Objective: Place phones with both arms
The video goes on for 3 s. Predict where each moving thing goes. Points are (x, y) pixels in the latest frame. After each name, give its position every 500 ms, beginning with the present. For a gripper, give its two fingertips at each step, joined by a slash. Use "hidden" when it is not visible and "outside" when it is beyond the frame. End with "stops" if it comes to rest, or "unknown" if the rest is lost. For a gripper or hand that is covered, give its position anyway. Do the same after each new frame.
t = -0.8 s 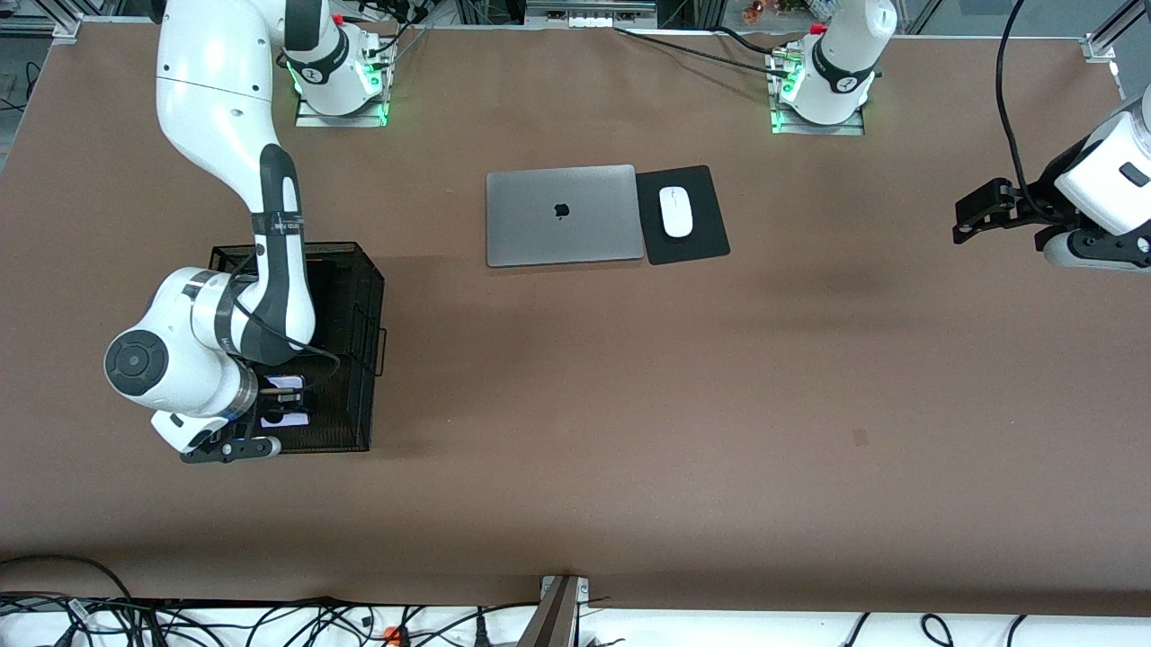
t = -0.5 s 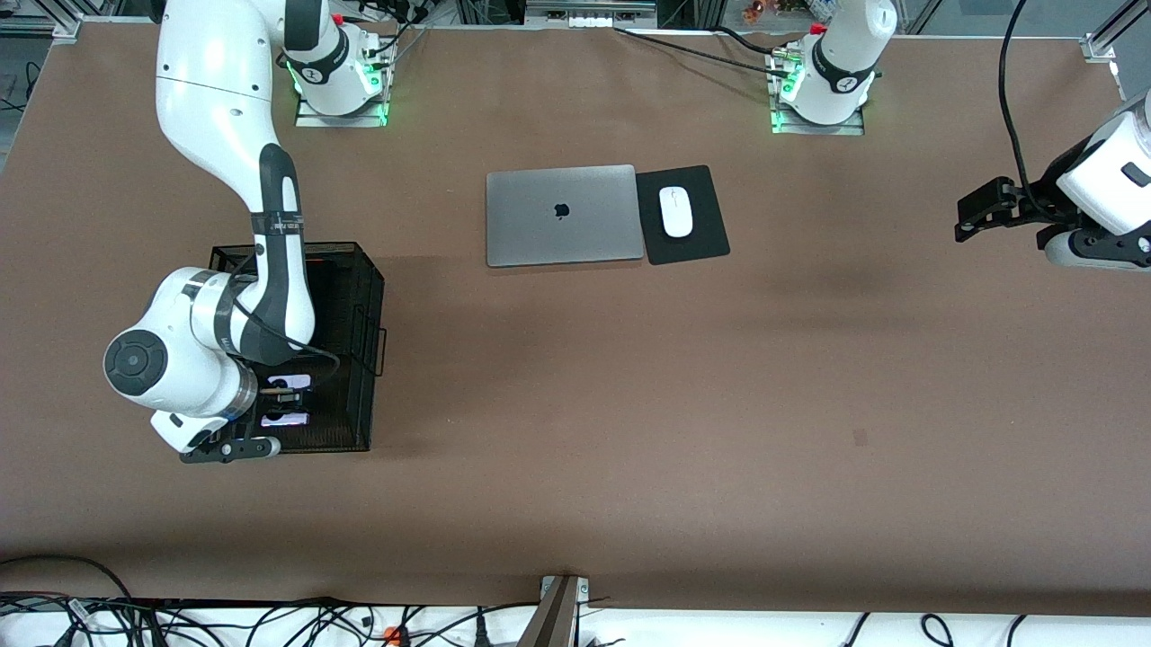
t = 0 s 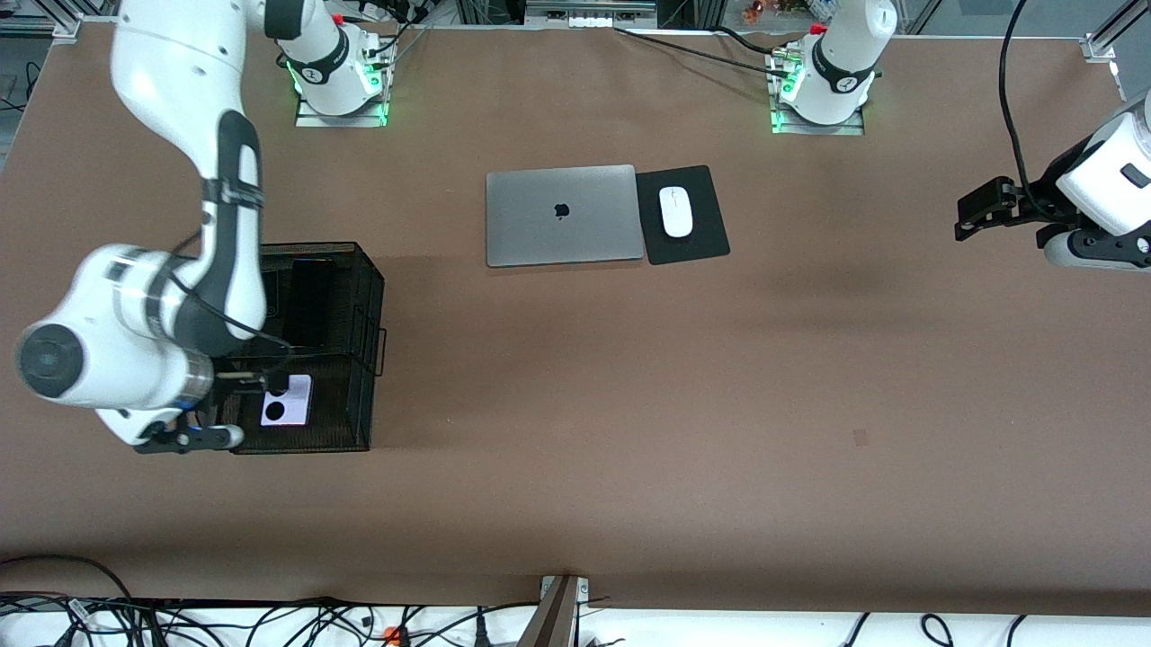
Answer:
robot's right gripper: (231, 388)/(284, 385) (179, 314)/(235, 313) (189, 279)/(252, 281) (176, 275)/(240, 278) (159, 276)/(222, 277) (158, 268)/(220, 268) (161, 255)/(225, 259)

